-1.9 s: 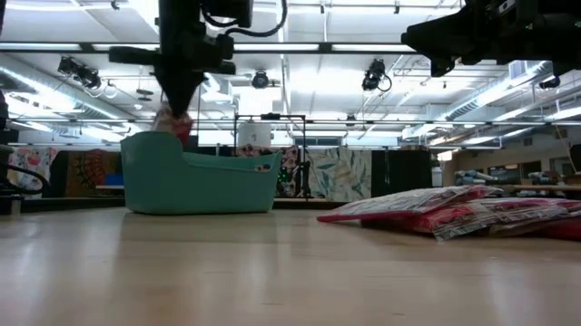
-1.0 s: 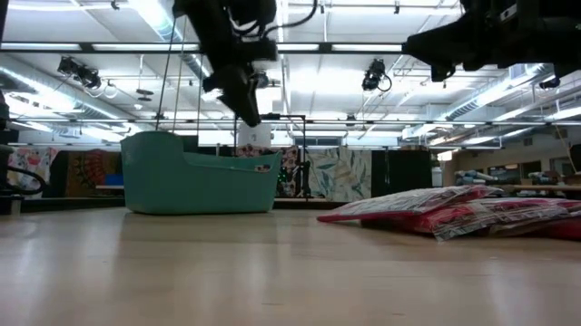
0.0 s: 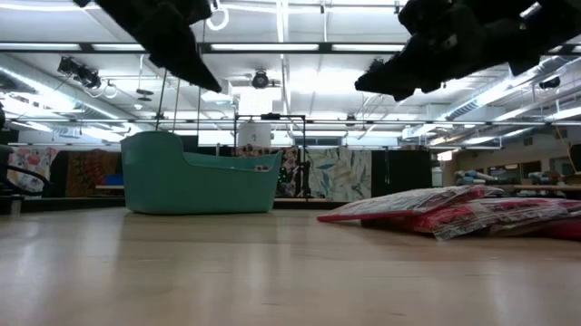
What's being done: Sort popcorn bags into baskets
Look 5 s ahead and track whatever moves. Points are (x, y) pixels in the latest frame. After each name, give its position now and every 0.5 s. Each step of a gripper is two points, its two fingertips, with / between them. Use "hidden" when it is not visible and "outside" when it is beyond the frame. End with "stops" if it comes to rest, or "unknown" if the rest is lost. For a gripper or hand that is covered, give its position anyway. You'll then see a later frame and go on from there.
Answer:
red popcorn bag: (410, 203) (410, 203) (410, 203) (410, 203) (408, 202) (402, 201) (399, 201) (397, 201) (347, 147) (266, 76) (240, 92)
robot's left gripper: (222, 91)/(221, 90) (218, 64)/(217, 63) (207, 24)/(205, 19) (204, 35)/(202, 30) (204, 43)/(202, 37) (204, 49)/(202, 44) (204, 52)/(201, 47) (204, 52)/(201, 47) (204, 52)/(201, 47) (199, 44)/(195, 37) (168, 33)/(161, 25)
robot's right gripper: (358, 81)/(354, 85) (349, 82)/(349, 84) (372, 144)/(374, 144) (385, 168)/(401, 180) (384, 198)/(398, 208) (382, 212)/(389, 217) (378, 209)/(381, 211) (378, 204)/(378, 205) (338, 129)/(338, 129) (275, 54)/(275, 54) (240, 69)/(240, 69)

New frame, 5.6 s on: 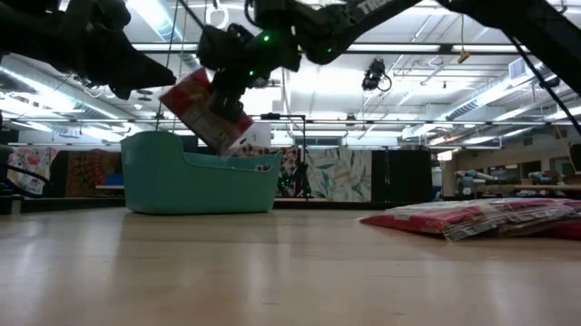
red popcorn bag: (208, 112) (211, 140) (216, 157) hidden hidden hidden hidden hidden hidden hidden hidden
red popcorn bag: (447, 218) (447, 218) (447, 218) (447, 218) (447, 218) (447, 218) (445, 218) (442, 218) (440, 218) (418, 190) (393, 157)
red popcorn bag: (512, 217) (512, 217) (512, 217) (512, 217) (512, 217) (512, 217) (511, 217) (510, 216) (509, 216) (481, 197) (448, 175)
robot's left gripper: (176, 80)/(175, 76) (165, 89)/(163, 85) stops
robot's right gripper: (212, 87)/(212, 86) (209, 117)/(210, 112) (205, 138)/(205, 127) (224, 149)/(224, 135) (271, 133)/(271, 128) (368, 159)/(362, 159) (465, 172)/(428, 167) (522, 227)/(456, 198) (491, 223)/(462, 208) (455, 198)/(455, 197) (386, 110)/(386, 110)

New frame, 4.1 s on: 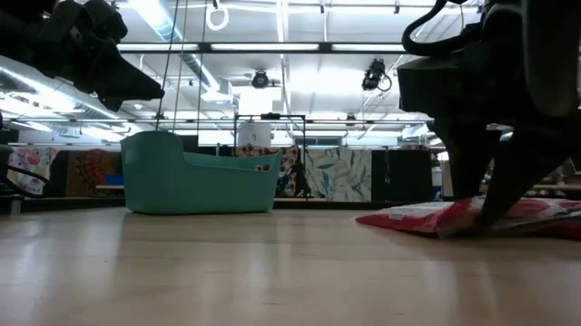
red popcorn bag: (439, 218) (415, 185) (390, 152) (363, 116) (328, 74) (314, 74) (300, 74) (288, 72) (277, 68) (259, 72) (230, 87)
red popcorn bag: (509, 216) (476, 194) (443, 172) (402, 149) (340, 127) (326, 124) (312, 121) (291, 129) (264, 146) (244, 199) (238, 230)
robot's left gripper: (164, 93)/(162, 89) (164, 93)/(162, 89) (164, 93)/(162, 89) (176, 89)/(174, 85) (219, 71)/(216, 64) (264, 78)/(262, 68) (261, 100)/(257, 96) (265, 88)/(264, 82) (264, 87)/(264, 86) (255, 85)/(255, 84) (229, 94)/(230, 92)
robot's right gripper: (487, 222)/(464, 209) (445, 185)/(444, 184) (382, 104)/(382, 104) (373, 68)/(373, 68) (337, 22)/(337, 22) (305, 22)/(305, 23) (317, 33)/(317, 34) (278, 13)/(278, 14) (290, 18)/(291, 20) (370, 66)/(369, 64) (398, 105)/(395, 104)

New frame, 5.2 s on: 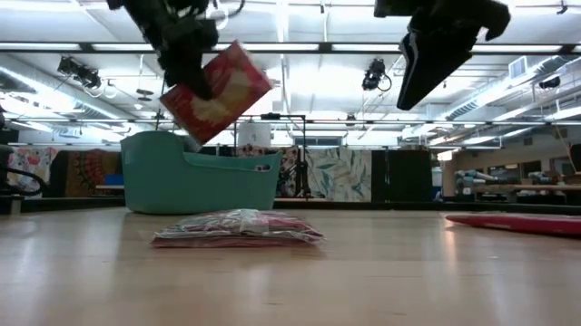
red popcorn bag: (217, 95) (205, 148) (212, 168) (212, 168) (212, 168) (212, 168) (212, 168) (212, 168) (212, 168) hidden hidden
red popcorn bag: (238, 230) (238, 230) (238, 230) (238, 230) (238, 230) (241, 229) (245, 228) (253, 204) (256, 152) (241, 118) (226, 108)
robot's left gripper: (212, 100)/(213, 99) (194, 148)/(195, 145) (205, 127)/(209, 123) (227, 121)/(218, 114) (215, 151)/(202, 150) (179, 172)/(165, 173) (176, 162)/(159, 162) (182, 151)/(161, 149) (210, 116)/(184, 117) (222, 111)/(201, 111) (208, 119)/(204, 118)
robot's right gripper: (404, 110)/(401, 109) (401, 105)/(397, 105) (392, 100)/(389, 101) (372, 97)/(369, 99) (329, 122)/(324, 123) (270, 181)/(253, 167) (268, 242)/(255, 212) (270, 221)/(270, 221) (276, 82)/(276, 83) (261, 51)/(261, 52) (250, 28)/(251, 32)

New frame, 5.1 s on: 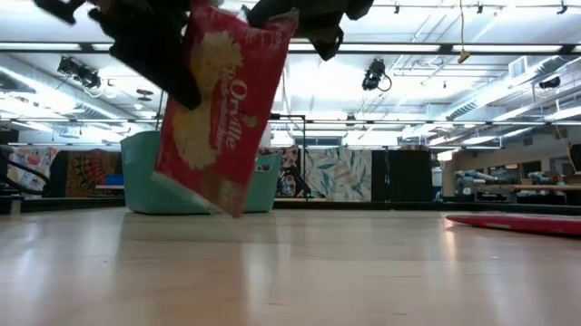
red popcorn bag: (223, 109) (232, 77) (221, 104) (205, 145) (199, 162) stops
red popcorn bag: (528, 225) (528, 225) (528, 225) (528, 225) (528, 225) (502, 225) (373, 225) (270, 225) (271, 224) (272, 211) (256, 149)
robot's left gripper: (206, 110)/(203, 109) (213, 74)/(212, 72) (192, 118)/(192, 116) (184, 142)/(184, 141) (212, 120)/(211, 116) (205, 121)/(195, 112) (227, 97)/(212, 84) (220, 148)/(193, 150) (212, 198)/(180, 219) (199, 222)/(188, 231) (221, 127)/(220, 127)
robot's right gripper: (254, 22)/(254, 31) (317, 18)/(317, 30) (321, 45)/(321, 54) (330, 68)/(329, 75) (429, 131)/(423, 133) outside/(571, 199) (386, 161)/(381, 165) (411, 169)/(404, 172) (412, 169)/(406, 171) (408, 166)/(402, 169) (429, 150)/(425, 149)

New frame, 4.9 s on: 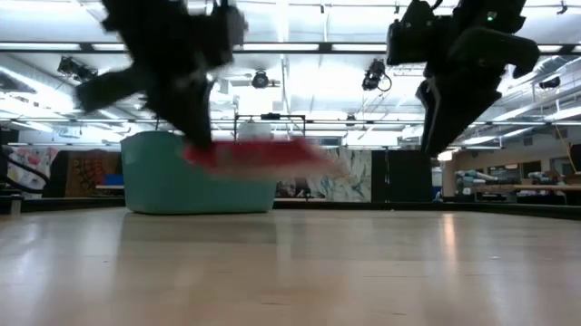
red popcorn bag: (261, 158) (233, 110) (220, 127) (207, 144) (200, 154) stops
robot's left gripper: (208, 159)/(207, 160) (206, 104)/(206, 104) (177, 132)/(179, 134) (217, 96)/(219, 95) (197, 92)/(198, 86) (180, 72)/(179, 62) (170, 73)/(168, 64) (162, 39)/(155, 30) stops
robot's right gripper: (431, 158)/(426, 158) (421, 134)/(418, 134) (419, 133)/(416, 133) (432, 125)/(428, 127) (432, 28)/(429, 38) (422, 35)/(420, 46) (430, 73)/(429, 80) (442, 94)/(443, 100) stops

